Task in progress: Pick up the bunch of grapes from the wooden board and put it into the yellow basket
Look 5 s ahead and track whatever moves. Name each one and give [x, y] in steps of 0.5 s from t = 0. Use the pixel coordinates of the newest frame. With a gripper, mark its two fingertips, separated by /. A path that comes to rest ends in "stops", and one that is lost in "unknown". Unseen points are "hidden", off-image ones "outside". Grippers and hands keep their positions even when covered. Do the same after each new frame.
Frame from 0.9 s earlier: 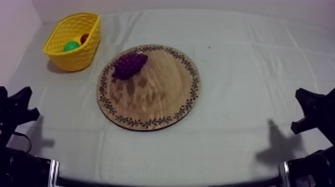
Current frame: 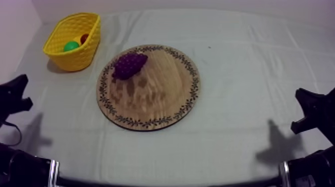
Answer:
purple bunch of grapes: [129, 66] [129, 66] [129, 66] [129, 66] [129, 66] [129, 66] [125, 66] [102, 49] [64, 21] [62, 34] [63, 45]
robot's left gripper: [29, 80]/[29, 80] [33, 35]/[33, 35] outside [118, 24]/[128, 29] [110, 48]/[135, 61] [116, 56]/[139, 68] [124, 62]/[139, 72] [101, 50]/[117, 58] [55, 13]/[73, 12] [58, 31]/[75, 31] [46, 21]/[71, 20]

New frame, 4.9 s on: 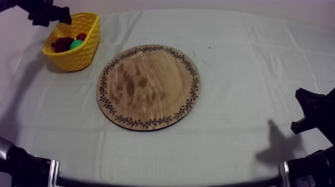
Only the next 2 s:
robot's left gripper: [49, 24]/[74, 24] [23, 10]/[33, 7] [18, 27]/[18, 27] [32, 86]/[32, 86] [31, 88]/[31, 88]

